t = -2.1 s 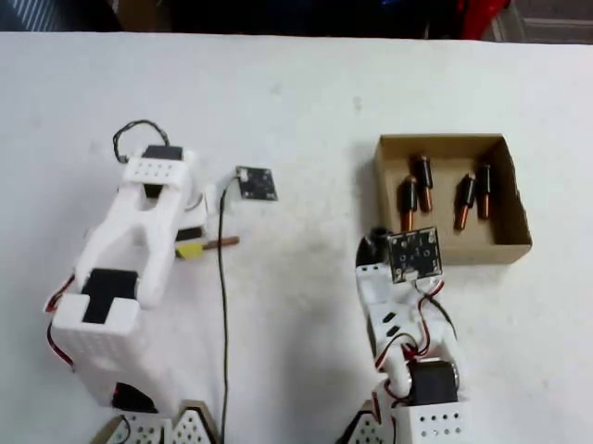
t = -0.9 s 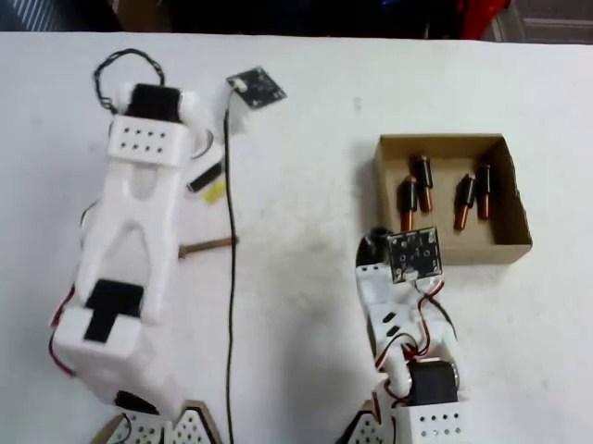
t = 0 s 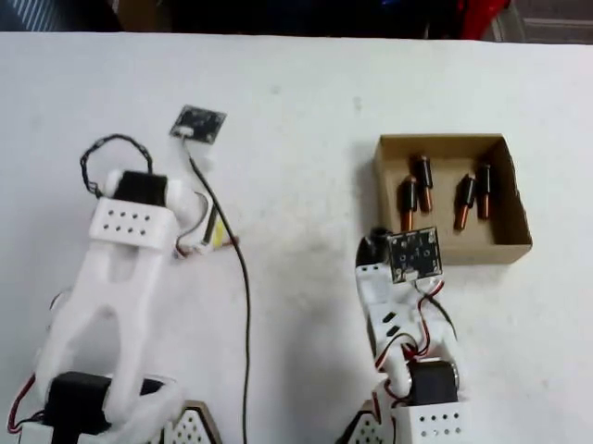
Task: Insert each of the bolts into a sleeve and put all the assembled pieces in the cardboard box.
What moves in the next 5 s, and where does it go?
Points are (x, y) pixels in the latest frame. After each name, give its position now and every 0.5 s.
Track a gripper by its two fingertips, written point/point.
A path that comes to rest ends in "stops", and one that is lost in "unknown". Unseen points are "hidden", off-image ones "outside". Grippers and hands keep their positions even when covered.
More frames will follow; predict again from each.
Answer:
copper bolt: (207, 246) (207, 246) (207, 246) (207, 246) (207, 246) (207, 246) (207, 247) (204, 248) (193, 251) (184, 260) (182, 276)
left gripper: (190, 239)/(215, 247) (193, 241)/(219, 247) (194, 247)/(214, 238) (187, 254)/(199, 228) (184, 255)/(196, 228) (190, 260)/(204, 233) (190, 258)/(200, 237) (188, 254)/(194, 239) (182, 246)/(192, 239) (178, 248)/(192, 249) (179, 263)/(193, 266)

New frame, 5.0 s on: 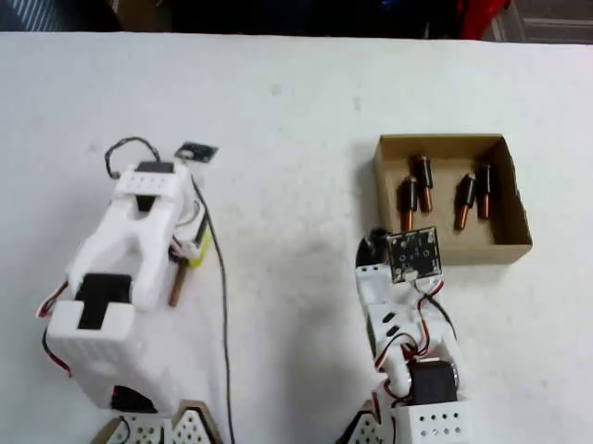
copper bolt: (182, 276) (185, 273) (183, 270) (193, 246) hidden (210, 142) (239, 141) (270, 154) (287, 167) (289, 176) (299, 184)
black sleeve: (378, 241) (378, 241) (378, 241) (361, 246) (328, 244) (295, 239) (278, 234) (289, 226) (297, 225) (297, 226) hidden
left gripper: (179, 263)/(193, 266) (183, 260)/(196, 265) (181, 257)/(194, 261) (191, 233)/(206, 237) (191, 186)/(209, 190) (195, 147)/(216, 151) (230, 131)/(252, 137) (261, 142)/(284, 152) (279, 155)/(301, 165) (281, 165)/(303, 174) (291, 172)/(312, 182)
right gripper: (365, 238)/(385, 232) (365, 238)/(385, 232) (365, 238)/(385, 232) (347, 243)/(367, 235) (314, 240)/(334, 231) (281, 236)/(301, 225) (264, 232)/(284, 219) (276, 227)/(296, 211) (284, 228)/(305, 210) stops

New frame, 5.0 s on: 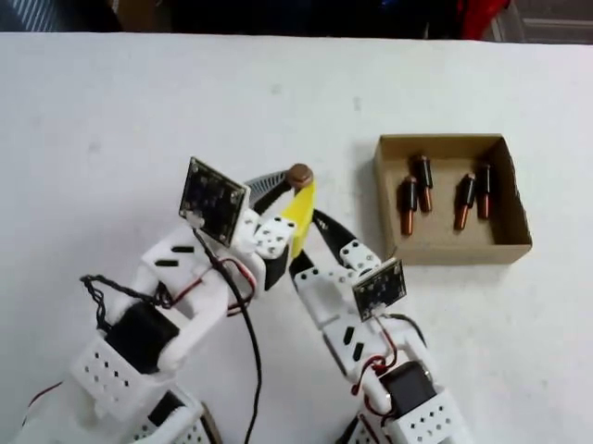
copper bolt: (299, 184) (299, 198) (298, 212) (297, 223) (297, 224) (298, 226) (309, 222) (316, 231) (334, 243) (363, 237) (382, 231)
black sleeve: hidden hidden hidden (297, 229) (297, 229) (298, 230) (309, 226) (316, 236) (334, 245) (364, 239) (383, 232)
left gripper: (291, 172)/(312, 182) (290, 179)/(321, 195) (290, 187)/(330, 209) (280, 185)/(323, 209) (237, 150)/(249, 157) (151, 178)/(157, 181) (125, 222)/(130, 224) (130, 240)/(135, 242) (154, 254)/(161, 256) (164, 279)/(171, 281) (167, 297)/(175, 299)
right gripper: (288, 228)/(309, 209) (287, 227)/(308, 210) (286, 225)/(307, 212) (284, 224)/(307, 213) (284, 223)/(308, 213) (284, 224)/(308, 215) (296, 220)/(320, 211) (303, 229)/(326, 223) (322, 242)/(344, 233) (349, 236)/(373, 230) (390, 214)/(412, 210)

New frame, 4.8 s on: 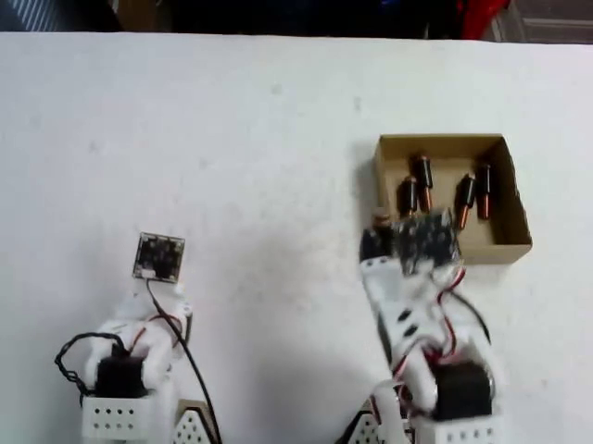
copper bolt: (382, 231) hidden (437, 187) hidden hidden (432, 196) (423, 196) hidden hidden hidden (423, 196)
black sleeve: (383, 232) hidden hidden hidden hidden (429, 187) (421, 187) hidden hidden hidden (421, 187)
assembled bolt and sleeve: (409, 204) (409, 204) (409, 204) (408, 204) (397, 204) (392, 204) stops
assembled bolt and sleeve: (424, 182) (424, 182) (424, 182) (422, 184) (411, 184) (404, 184) (404, 184) hidden hidden hidden (404, 184)
right gripper: (367, 230)/(391, 226) (423, 190)/(444, 187) (427, 181)/(447, 179) (424, 190)/(445, 186) (422, 189)/(451, 184) (437, 178)/(462, 175) (441, 172)/(462, 170) (414, 189)/(431, 187) (387, 206)/(400, 203) (381, 226)/(391, 223) (383, 244)/(391, 241)

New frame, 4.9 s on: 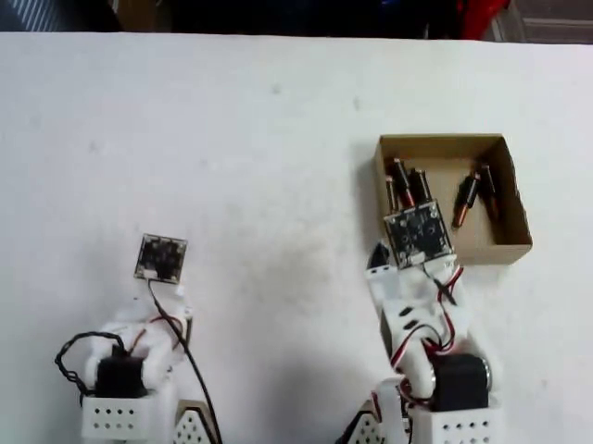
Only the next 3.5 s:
right gripper: (381, 242)/(388, 240) (393, 249)/(400, 247) (385, 262)/(393, 260) (381, 287)/(389, 286) (385, 302)/(392, 301) (388, 305)/(396, 305) stops

